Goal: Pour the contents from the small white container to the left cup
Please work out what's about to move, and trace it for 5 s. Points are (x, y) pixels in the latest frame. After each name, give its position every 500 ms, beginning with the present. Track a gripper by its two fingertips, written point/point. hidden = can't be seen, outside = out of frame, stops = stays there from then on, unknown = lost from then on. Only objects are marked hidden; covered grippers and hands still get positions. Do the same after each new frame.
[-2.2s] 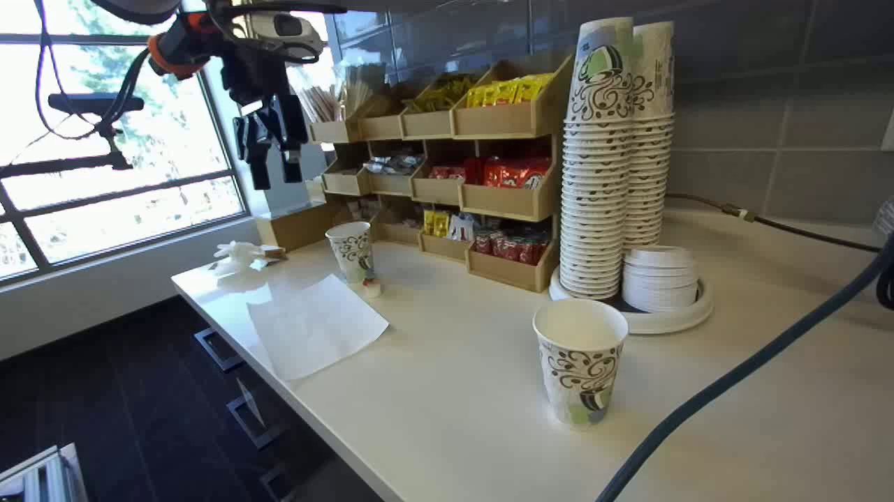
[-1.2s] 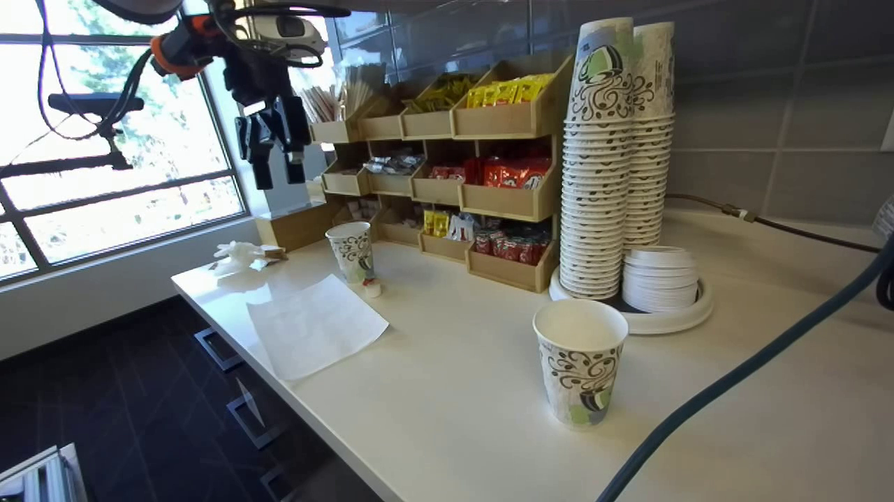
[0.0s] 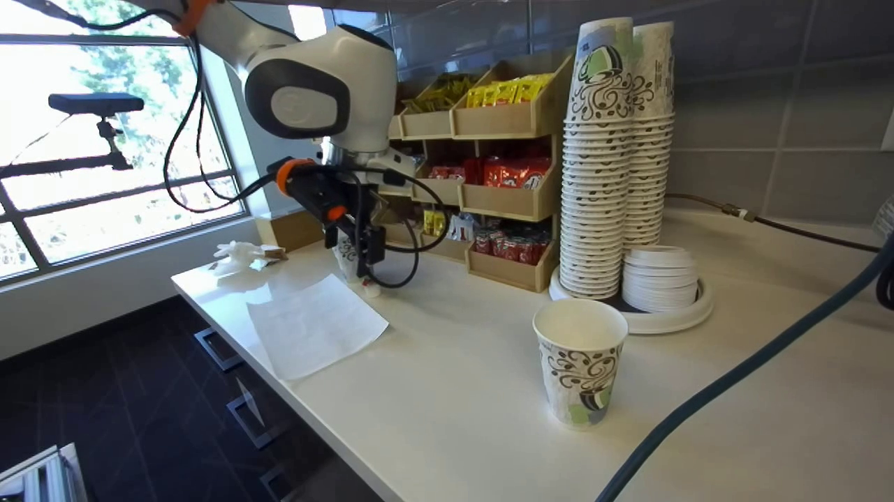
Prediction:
gripper: (362, 276)/(333, 250) (365, 276)/(335, 250) (370, 291)/(342, 262) (379, 292)/(354, 260) (385, 295)/(370, 274) (390, 300)/(370, 272) (385, 296)/(376, 282) (387, 293)/(380, 283) (390, 297)/(376, 277) (380, 290)/(370, 274) (377, 292)/(370, 279)

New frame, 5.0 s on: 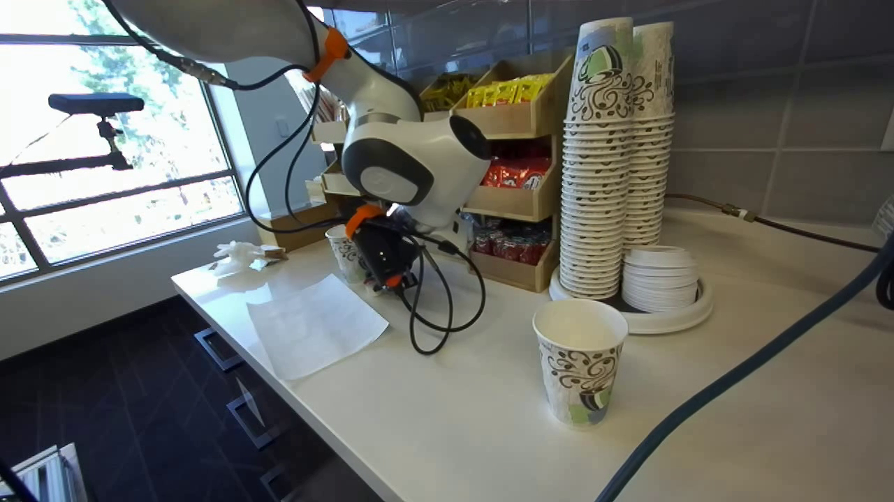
small white creamer container: (372, 287) (372, 287) (374, 286) (377, 285) (379, 286) (380, 288) (379, 287) (379, 285) (381, 283) (383, 281) (388, 266)
gripper: (377, 292)/(370, 279) (377, 291)/(373, 283) (379, 288)/(376, 284) (377, 284)/(377, 284) (380, 285)/(378, 282) (386, 298)/(373, 274) (382, 297)/(370, 275) (379, 294)/(371, 281) (374, 285)/(374, 283) (377, 284)/(376, 283) (384, 270)/(383, 268)

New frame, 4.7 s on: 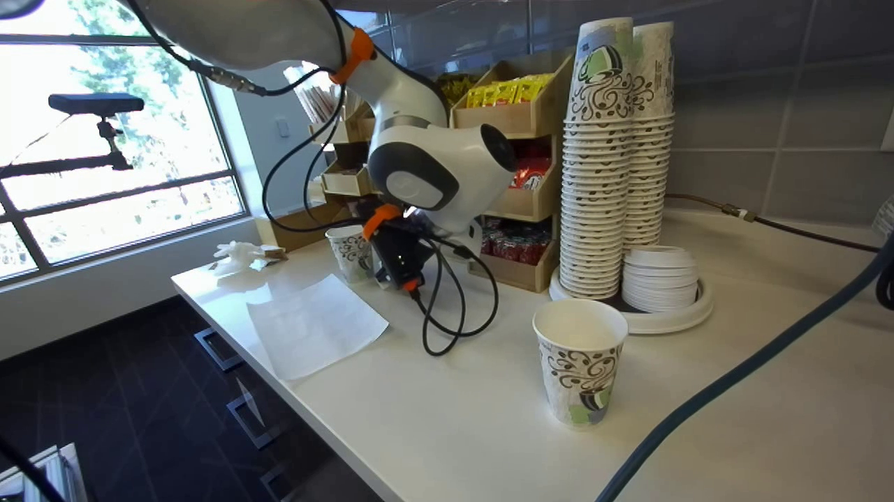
small white creamer container: (384, 280) (384, 256) (362, 218) (359, 214) (345, 204) (334, 201) (335, 201) (347, 202) stops
gripper: (381, 282)/(380, 281) (382, 256)/(381, 254) (363, 216)/(362, 215) (361, 214)/(360, 213) (346, 203)/(344, 201) (334, 199)/(332, 198) (334, 198)/(333, 197) (343, 200)/(341, 199) (355, 201)/(354, 200) (352, 204)/(350, 203) (359, 207)/(357, 206)

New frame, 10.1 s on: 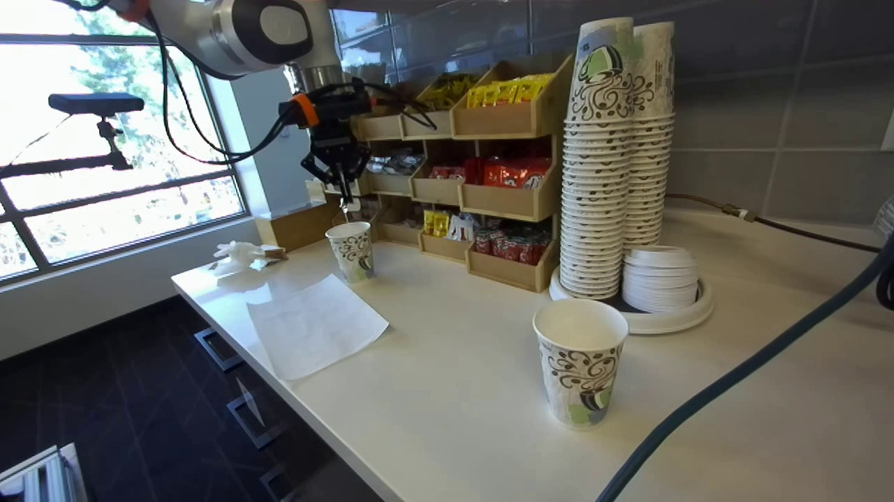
small white creamer container: (351, 204) (351, 204) (351, 202) (348, 202) (345, 202) (337, 203) (330, 204) (324, 206) (317, 210) (311, 226) (307, 250)
gripper: (351, 202)/(349, 202) (351, 201)/(350, 201) (352, 201)/(350, 201) (348, 201)/(346, 201) (346, 201)/(344, 201) (336, 204)/(335, 203) (329, 202)/(327, 201) (323, 205)/(321, 204) (317, 208)/(316, 207) (302, 222)/(300, 221) (300, 252)/(299, 251)

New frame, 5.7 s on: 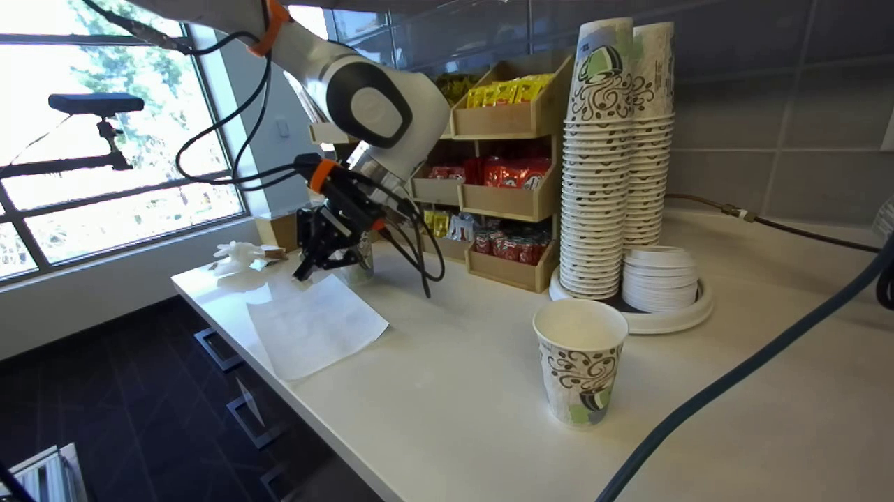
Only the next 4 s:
small white creamer container: (302, 282) (308, 296) (315, 306) (320, 311) (319, 299) (317, 306) (314, 321) stops
gripper: (301, 281)/(300, 279) (307, 296)/(305, 295) (315, 306)/(314, 305) (322, 313)/(317, 308) (341, 318)/(316, 297) (352, 324)/(313, 293) (349, 326)/(310, 295) (364, 302)/(322, 275) (368, 243)/(320, 225)

